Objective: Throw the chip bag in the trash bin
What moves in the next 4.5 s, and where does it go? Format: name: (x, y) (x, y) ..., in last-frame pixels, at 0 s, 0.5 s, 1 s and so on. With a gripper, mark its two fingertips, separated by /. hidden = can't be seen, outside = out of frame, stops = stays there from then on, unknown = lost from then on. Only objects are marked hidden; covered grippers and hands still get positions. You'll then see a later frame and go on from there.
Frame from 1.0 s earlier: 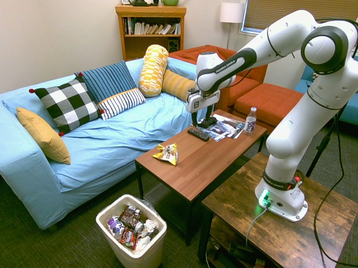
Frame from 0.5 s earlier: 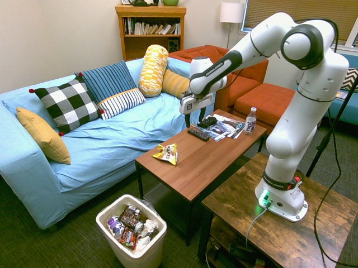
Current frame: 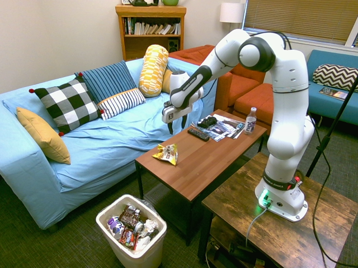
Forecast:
yellow chip bag: (167, 154) (167, 154) (167, 154) (167, 152) (167, 147) (157, 143) (145, 164) (136, 190) (133, 194) (133, 194)
robot gripper: (171, 134)/(183, 128) (163, 147)/(175, 141) (162, 151)/(174, 146) (162, 152)/(173, 147) (164, 145)/(171, 142) (156, 141)/(159, 139) (144, 164)/(145, 162) (132, 191)/(133, 188) (127, 196)/(129, 192) (125, 197)/(129, 191)

